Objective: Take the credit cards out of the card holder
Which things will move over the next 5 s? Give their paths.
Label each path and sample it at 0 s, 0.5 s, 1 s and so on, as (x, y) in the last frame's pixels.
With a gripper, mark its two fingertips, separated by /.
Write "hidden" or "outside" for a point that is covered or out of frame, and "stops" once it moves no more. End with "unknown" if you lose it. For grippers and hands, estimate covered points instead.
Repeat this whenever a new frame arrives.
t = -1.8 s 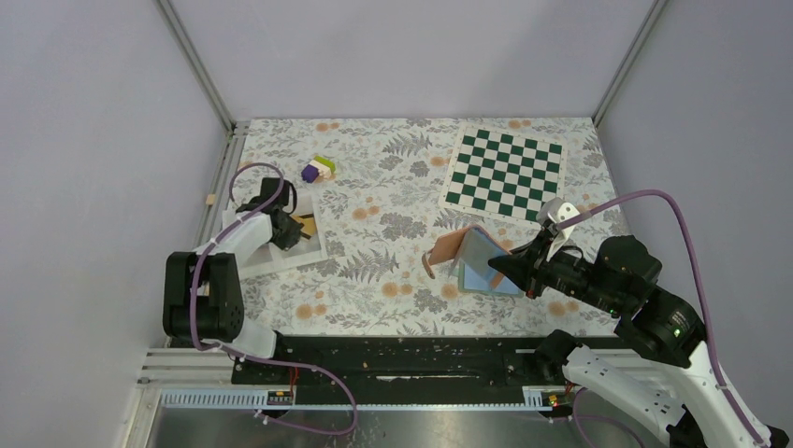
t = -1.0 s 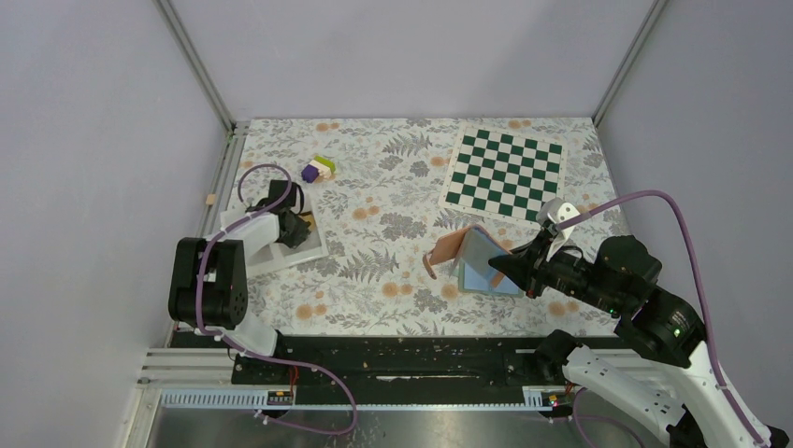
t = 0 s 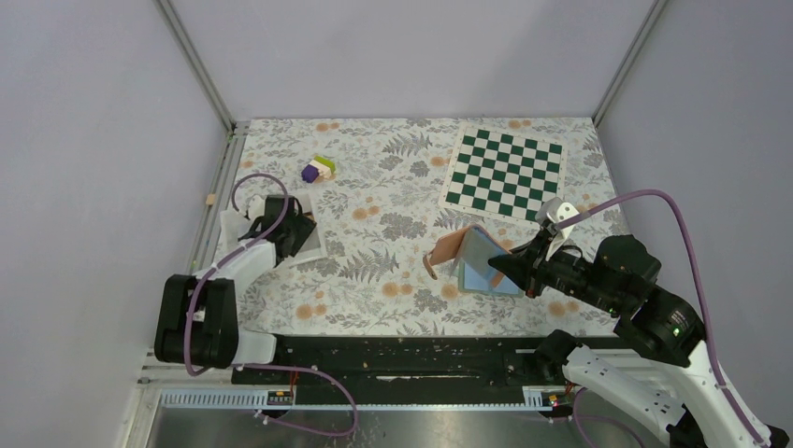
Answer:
brown card holder: (472, 254) (474, 253) (477, 252) (478, 252) (478, 253) (469, 259) (452, 264) (452, 265) (446, 265) (447, 260) (437, 268)
robot's left gripper: (301, 240)/(311, 226) (303, 233)/(309, 219) (292, 245)/(294, 233) (300, 239)/(301, 233) (295, 241)/(297, 220) (318, 191)/(334, 178) (408, 259)/(415, 275) (400, 256)/(421, 281) (403, 254)/(429, 279) (405, 248)/(436, 270) (400, 245)/(428, 264)
robot's right gripper: (490, 258)/(490, 258) (493, 257)/(493, 257) (494, 258)/(495, 257) (496, 256)/(496, 256) (496, 256)/(496, 256) (488, 266)/(488, 266) (471, 268)/(471, 268) (471, 275)/(471, 274) (465, 272)/(465, 272) (465, 269)/(465, 269) (464, 277)/(464, 276)

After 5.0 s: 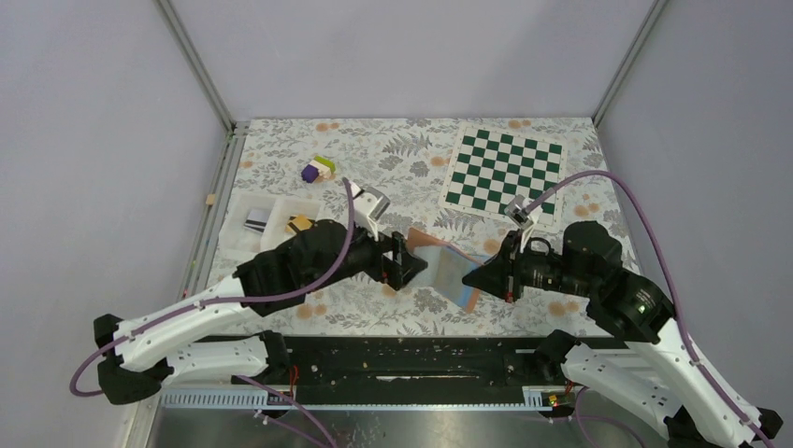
brown card holder: (436, 269) (433, 285) (431, 284) (426, 270) (424, 282) (422, 281) (420, 274) (421, 268) (427, 260) stops
gold credit card: (451, 276) (444, 289) (441, 287) (436, 270) (435, 284) (433, 283) (428, 276) (427, 268) (432, 261) stops
robot's left gripper: (399, 244)/(425, 262) (410, 267)/(421, 289) (413, 286)/(413, 287) (409, 276)/(410, 277) (404, 289)/(404, 289) (406, 287)/(406, 287) (406, 283)/(406, 284) (406, 282)/(406, 283) (365, 248)/(381, 261) (405, 256)/(413, 265) (413, 257)/(417, 267)
robot's right gripper: (464, 278)/(464, 278) (458, 293)/(458, 292) (453, 297)/(454, 287) (445, 285)/(445, 285) (446, 299)/(446, 299) (448, 300)/(448, 299) (443, 287)/(444, 285) (439, 279)/(440, 278) (449, 274)/(450, 273) stops

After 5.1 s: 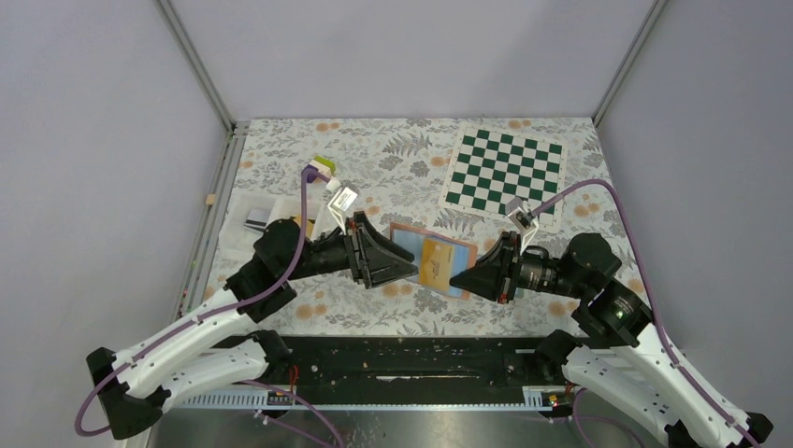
brown card holder: (431, 260) (431, 260) (428, 261) (429, 260) (431, 259) (434, 246) (420, 243) stops
gold credit card: (435, 265) (435, 265) (433, 267) (417, 259) (397, 248) (371, 224) (294, 206) (283, 220) (292, 214) (332, 195) (352, 201)
robot's left gripper: (414, 257)/(417, 267) (421, 261)/(422, 270) (422, 265)/(422, 265) (409, 261)/(409, 261) (388, 247)/(388, 247) (362, 225)/(362, 225) (287, 207)/(287, 207) (273, 229)/(273, 229) (280, 215)/(280, 215) (331, 200)/(331, 200) (352, 210)/(352, 210)
robot's right gripper: (450, 280)/(450, 278) (449, 281)/(449, 279) (447, 281)/(447, 280) (449, 280)/(450, 278) (451, 278)/(451, 276) (449, 263)/(450, 262) (417, 249)/(418, 249) (405, 236)/(427, 247) (417, 228)/(440, 224) (404, 196)/(421, 198) (395, 195)/(406, 205)

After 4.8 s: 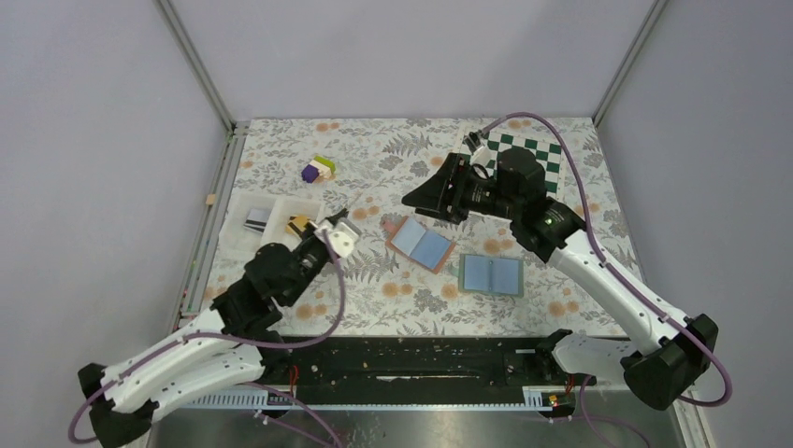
gold credit card: (351, 204) (354, 202) (356, 208) (360, 208) (375, 195) (384, 190) (389, 209) (398, 250) (358, 230) (304, 221) (271, 229)
robot's left gripper: (347, 210)/(347, 210) (351, 209)/(351, 209) (356, 213)/(356, 213) (353, 210)/(362, 219) (310, 196)/(340, 207) (345, 196)/(363, 194) (335, 192)/(355, 196) (385, 231)/(395, 239) (393, 241)/(393, 241) (285, 223)/(285, 223) (263, 236)/(263, 236)
robot's right gripper: (403, 199)/(416, 208) (375, 196)/(385, 210) (369, 191)/(375, 203) (369, 202)/(369, 202) (392, 193)/(392, 193) (399, 181)/(399, 181) (399, 212)/(399, 212) (407, 240)/(407, 240) (411, 236)/(405, 237) (433, 195)/(422, 202) (439, 195)/(428, 203)

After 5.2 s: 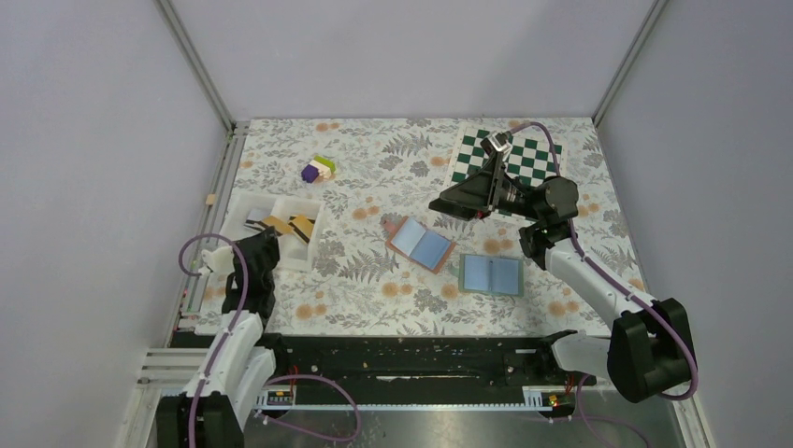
gold credit card: (275, 226) (285, 223) (295, 219) (297, 220) (297, 224) (299, 225) (301, 225) hidden (301, 223) stops
robot's left gripper: (270, 228)/(270, 228) (282, 226)/(282, 226) (293, 219)/(293, 219) (293, 220)/(293, 220) (292, 222)/(292, 222) (298, 232)/(297, 226) (299, 230)/(299, 210) (294, 244)/(297, 219) (296, 240)/(298, 214) (294, 234)/(294, 214) (269, 188)/(289, 160)
robot's right gripper: (441, 195)/(430, 203) (443, 195)/(431, 204) (442, 197)/(432, 205) (442, 197)/(432, 205) (443, 198)/(432, 205) (445, 201)/(435, 206) (445, 200)/(435, 206) (449, 203)/(437, 208) (447, 203)/(436, 208) (445, 201)/(436, 207) (452, 215)/(466, 217)

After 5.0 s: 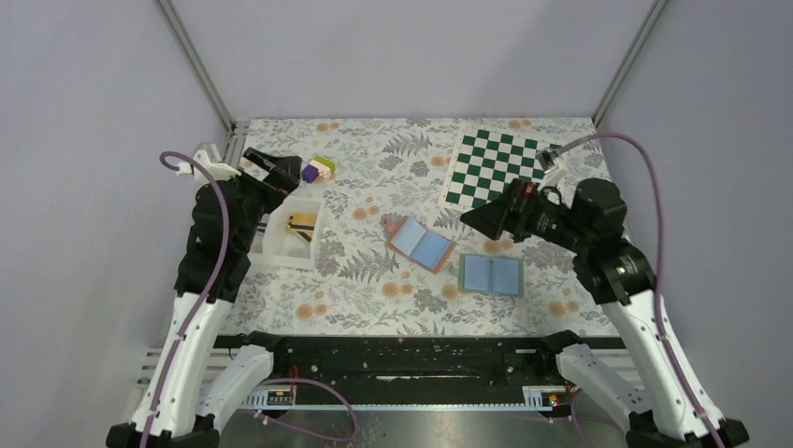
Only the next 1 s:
robot's left gripper: (273, 181)/(298, 159) (314, 209)/(339, 221) (319, 218)/(342, 233)
robot's right gripper: (464, 217)/(484, 216) (515, 235)/(546, 235) (520, 242)/(552, 244)

